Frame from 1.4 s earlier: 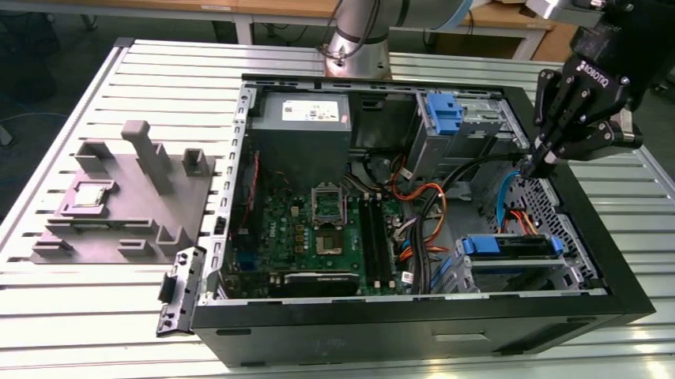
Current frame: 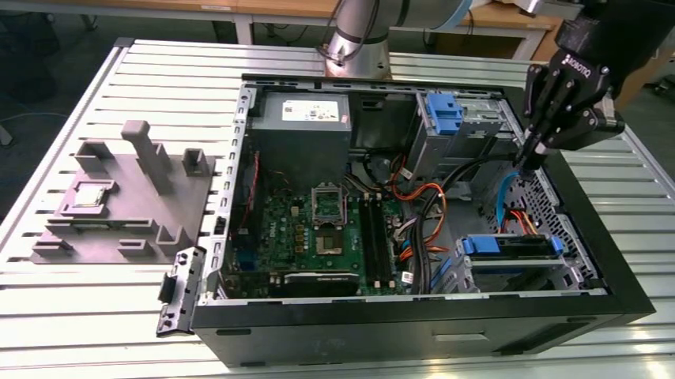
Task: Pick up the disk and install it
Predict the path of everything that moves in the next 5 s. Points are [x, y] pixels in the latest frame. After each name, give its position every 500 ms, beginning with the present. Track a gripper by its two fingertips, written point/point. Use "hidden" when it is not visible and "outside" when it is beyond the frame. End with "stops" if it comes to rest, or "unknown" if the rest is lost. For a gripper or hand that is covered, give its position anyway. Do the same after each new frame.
gripper: [526, 165]/[527, 166] [524, 168]/[529, 175] [524, 167]/[530, 174] [524, 162]/[530, 170] [522, 158]/[527, 165] [525, 163]/[531, 169] [522, 167]/[527, 174] stops

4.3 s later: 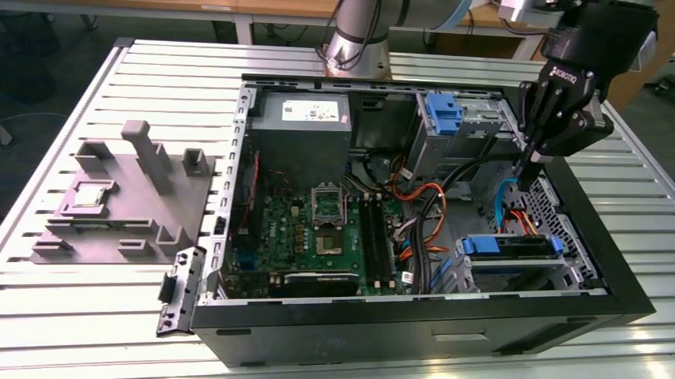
gripper: [524, 178]/[525, 178] [525, 178]/[525, 178] [526, 180]/[526, 181] [526, 183]/[530, 187] [527, 187]/[530, 190] [524, 187]/[531, 193] [526, 190]/[528, 192] [519, 191]/[521, 194] [513, 189]/[516, 192] stops

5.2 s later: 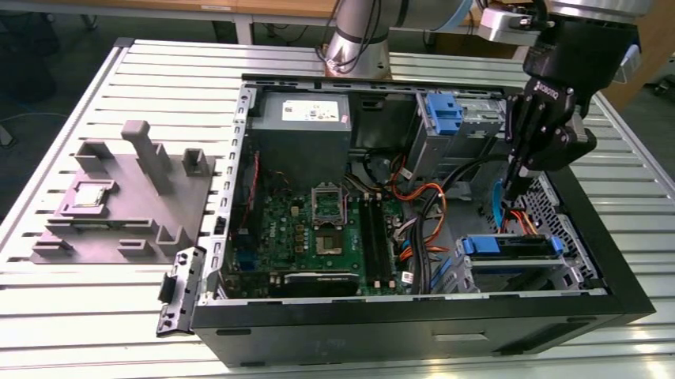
gripper: [512, 189]/[515, 192] [513, 192]/[515, 195] [515, 197]/[517, 200] [517, 201]/[519, 204] [518, 204]/[521, 207] [519, 206]/[522, 209] stops

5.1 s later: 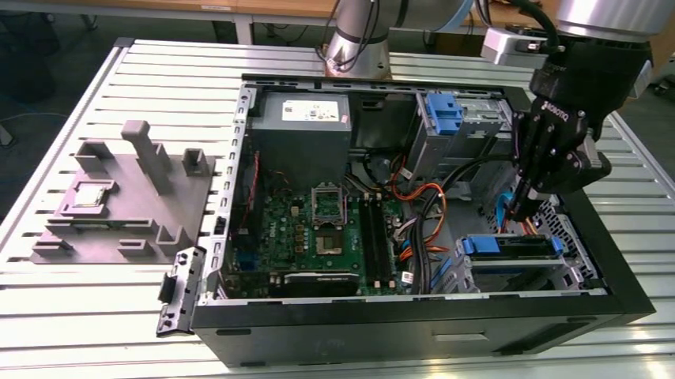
gripper: [521, 211]/[524, 214] [523, 216]/[526, 219] [523, 218]/[526, 221] [524, 220]/[527, 224] [523, 220]/[526, 224] [522, 221]/[524, 225] [522, 224]/[525, 228] [523, 227]/[526, 231] stops

